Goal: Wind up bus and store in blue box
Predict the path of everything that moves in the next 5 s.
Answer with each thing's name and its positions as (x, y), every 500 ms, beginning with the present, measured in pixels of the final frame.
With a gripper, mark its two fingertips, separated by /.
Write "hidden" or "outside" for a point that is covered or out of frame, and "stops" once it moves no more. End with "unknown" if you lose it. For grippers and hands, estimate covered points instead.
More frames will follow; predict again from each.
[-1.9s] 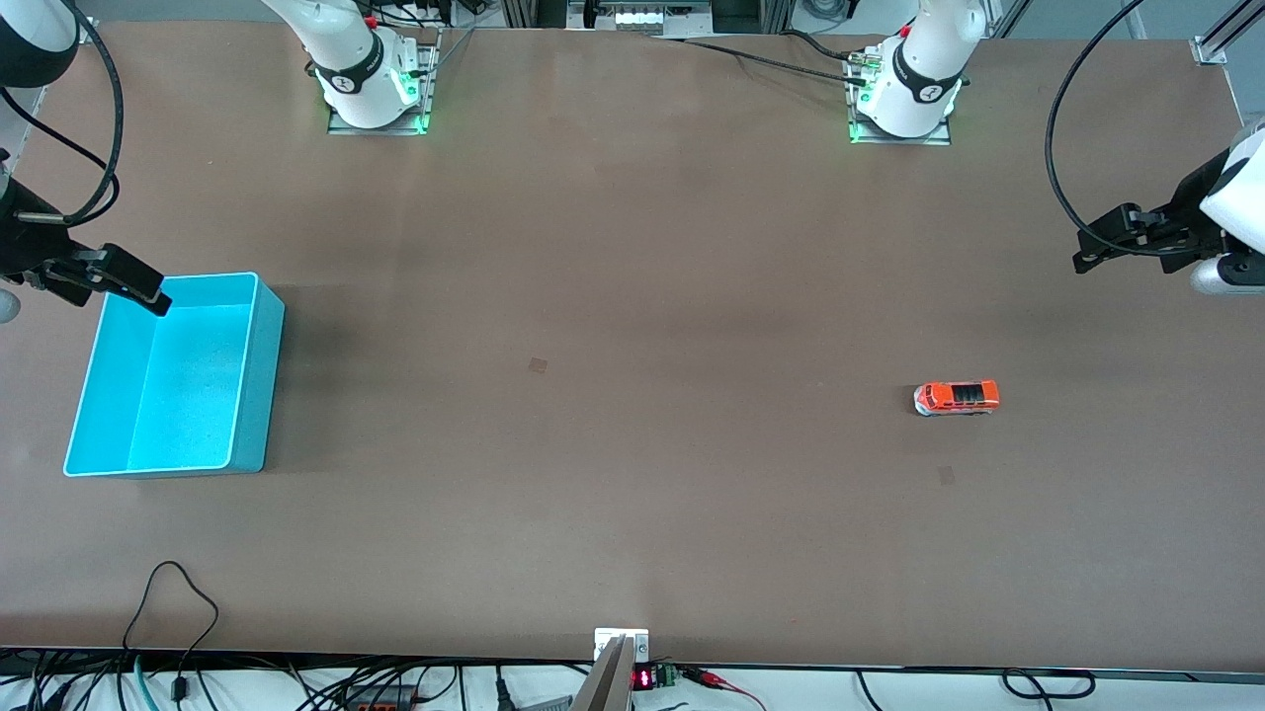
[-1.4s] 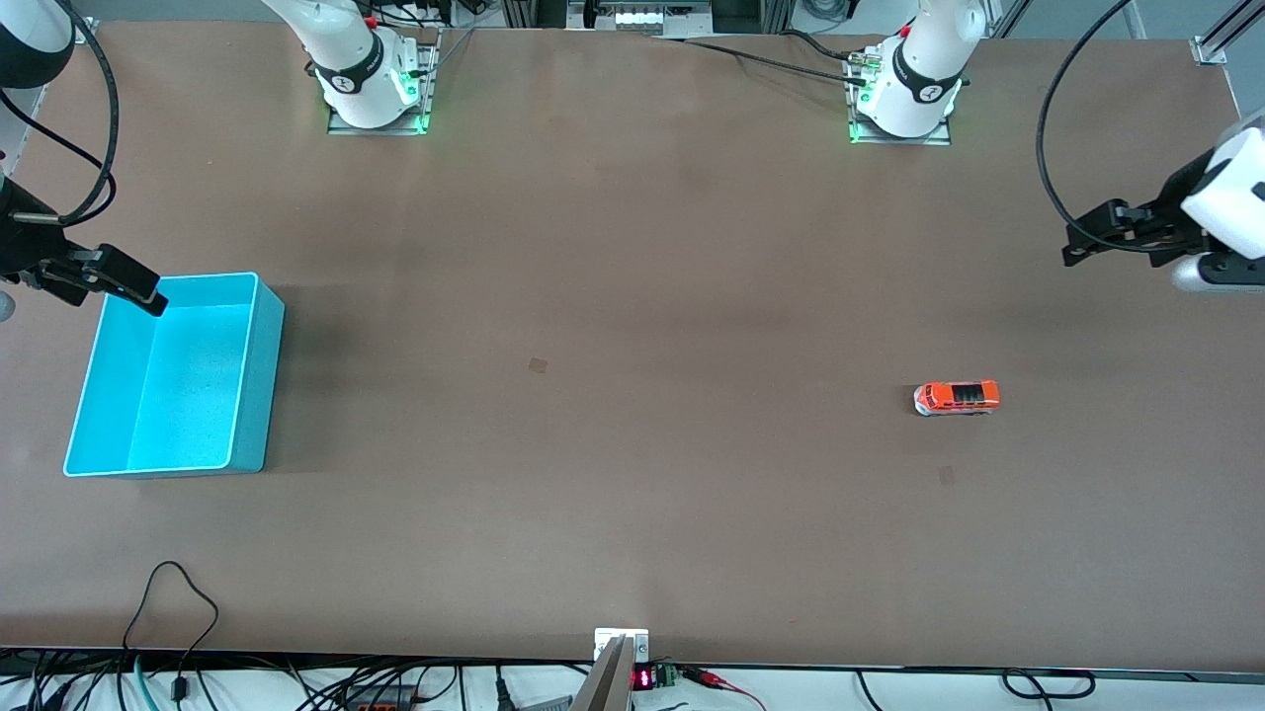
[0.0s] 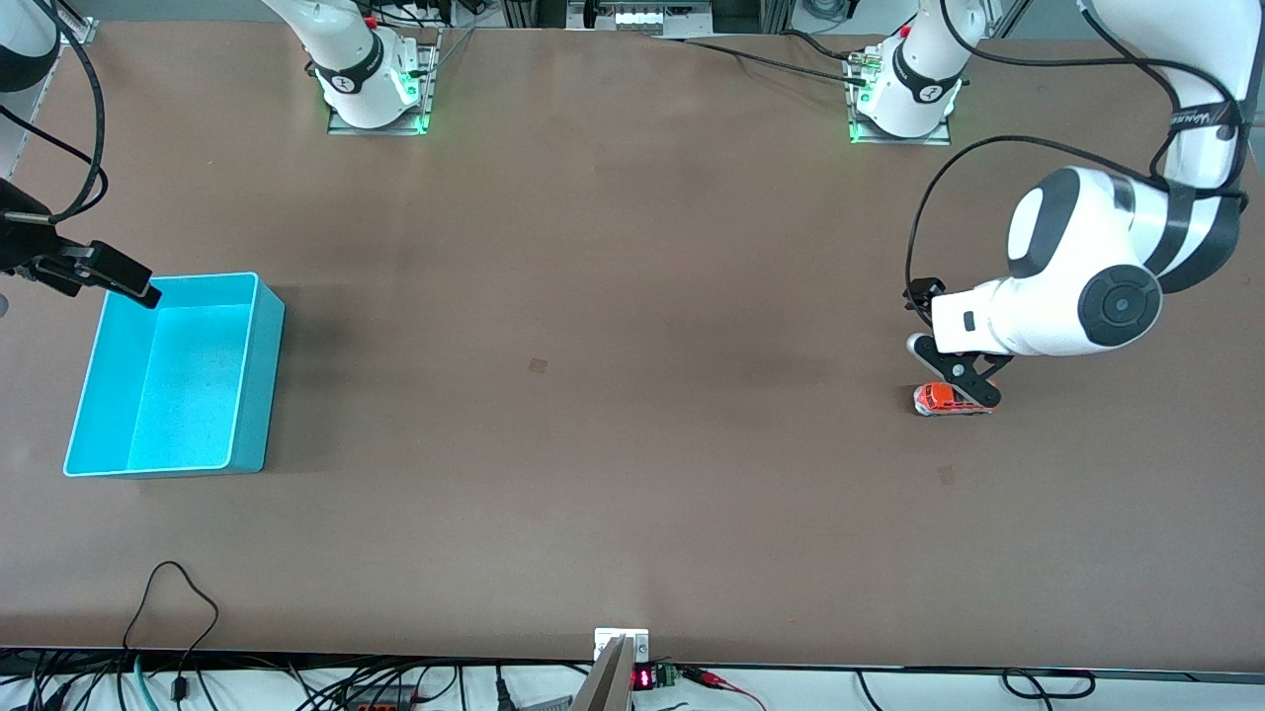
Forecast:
orange toy bus: (957, 397) (957, 397) (957, 397) (957, 397) (957, 397) (956, 397) (954, 394) (946, 386) (941, 382) (937, 379) (953, 378)
robot's left gripper: (913, 304)/(959, 341) (936, 328)/(964, 380) (950, 354)/(969, 407) (951, 370)/(964, 423) (948, 369)/(960, 420) (947, 375)/(956, 413) (948, 381)/(954, 409) (939, 368)/(944, 396) (929, 361)/(933, 389) (928, 364)/(931, 392) (940, 365)/(943, 392)

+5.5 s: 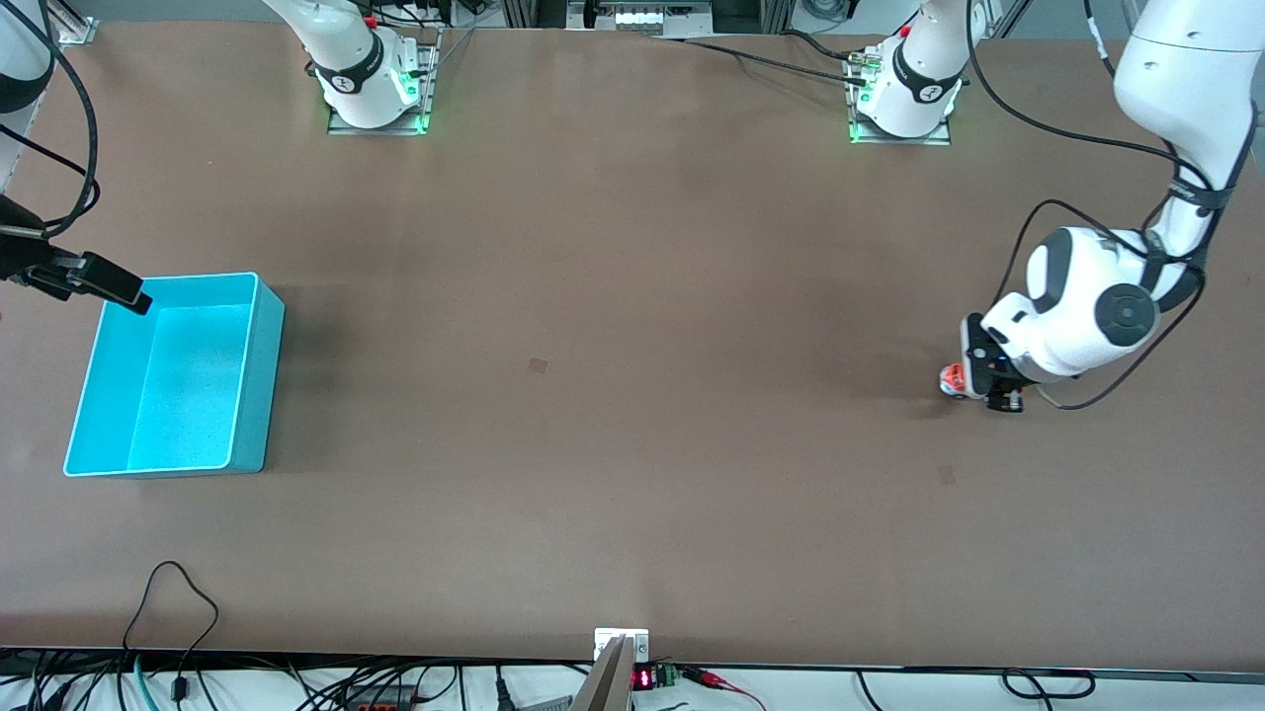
orange toy bus: (982, 379) (1035, 378) (1055, 375) (1015, 374) (901, 376) (704, 379) (491, 383) (314, 385) stops
robot's left gripper: (976, 366)/(978, 394) (1039, 370)/(1042, 397) (1051, 354)/(1058, 390) (1071, 329)/(1074, 384) (1042, 335)/(1045, 393) (991, 366)/(1006, 424) (989, 387)/(1028, 442) (1026, 418)/(1095, 450) (1070, 394)/(1143, 401) (1095, 344)/(1171, 341) (1100, 324)/(1174, 319)
robot's right gripper: (69, 297)/(140, 310) (69, 297)/(140, 311) (69, 297)/(140, 311) (69, 297)/(140, 311) (69, 297)/(140, 311) (91, 304)/(158, 316) (114, 316)/(178, 326) (130, 317)/(195, 320) (143, 326)/(208, 309) (192, 331)/(246, 300) (225, 354)/(270, 312)

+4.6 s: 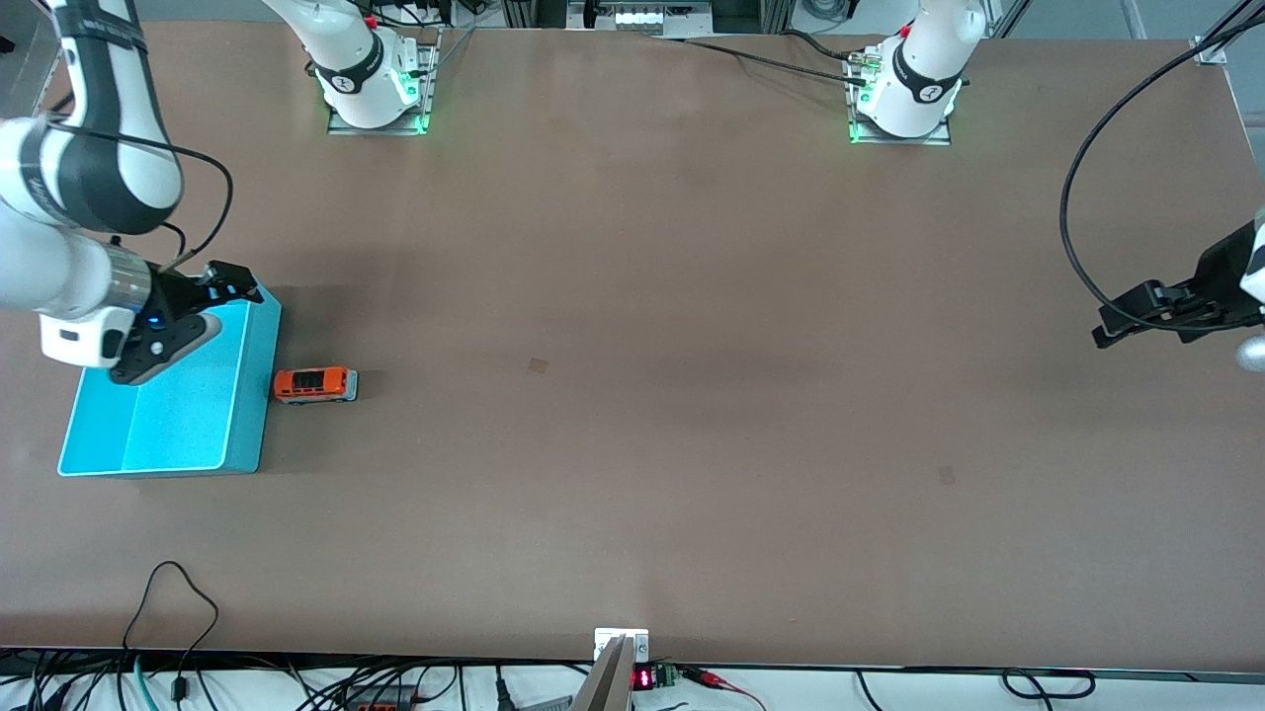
orange toy bus: (314, 385) (314, 385) (314, 385) (314, 385) (314, 385) (314, 387) (313, 402) (282, 411) (200, 398) (129, 375) (146, 345)
robot's left gripper: (1100, 339)/(1176, 335) (1099, 320)/(1174, 315) (1090, 292)/(1165, 288) (1080, 289)/(1155, 286) (1084, 279)/(1158, 275) (1079, 279)/(1153, 275) stops
robot's right gripper: (202, 336)/(253, 301) (231, 363)/(273, 319) (266, 397)/(299, 348) (288, 416)/(314, 366) (298, 410)/(316, 362) (308, 405)/(320, 371) (299, 412)/(318, 386) (270, 423)/(302, 404) (172, 411)/(211, 399) (94, 376)/(133, 372) (136, 347)/(170, 345)

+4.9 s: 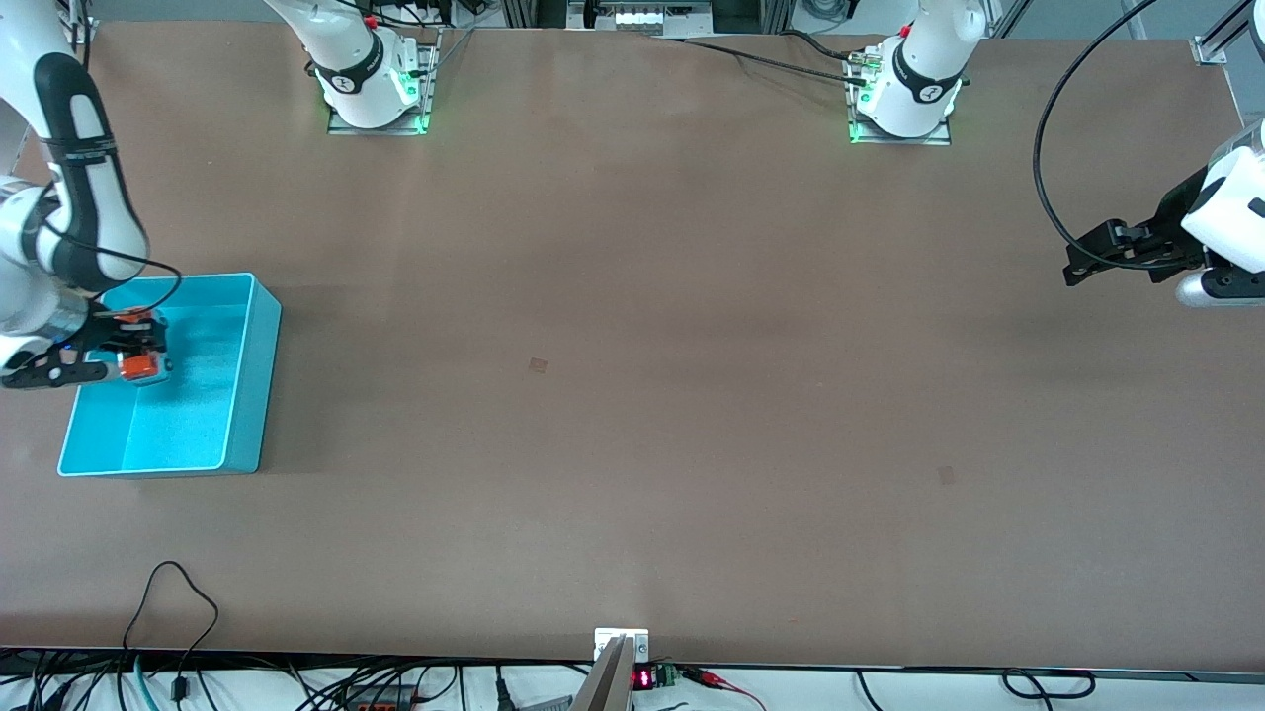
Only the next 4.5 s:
orange toy bus: (138, 350) (178, 326) (192, 316) (192, 321) stops
robot's right gripper: (124, 352)/(159, 349) (165, 327)/(196, 328) (178, 320)/(208, 322) (176, 329)/(206, 331) (178, 335)/(209, 338) (145, 352)/(198, 357) (95, 370)/(158, 369) (62, 353)/(137, 345) (39, 297)/(120, 284) (60, 292)/(139, 281)

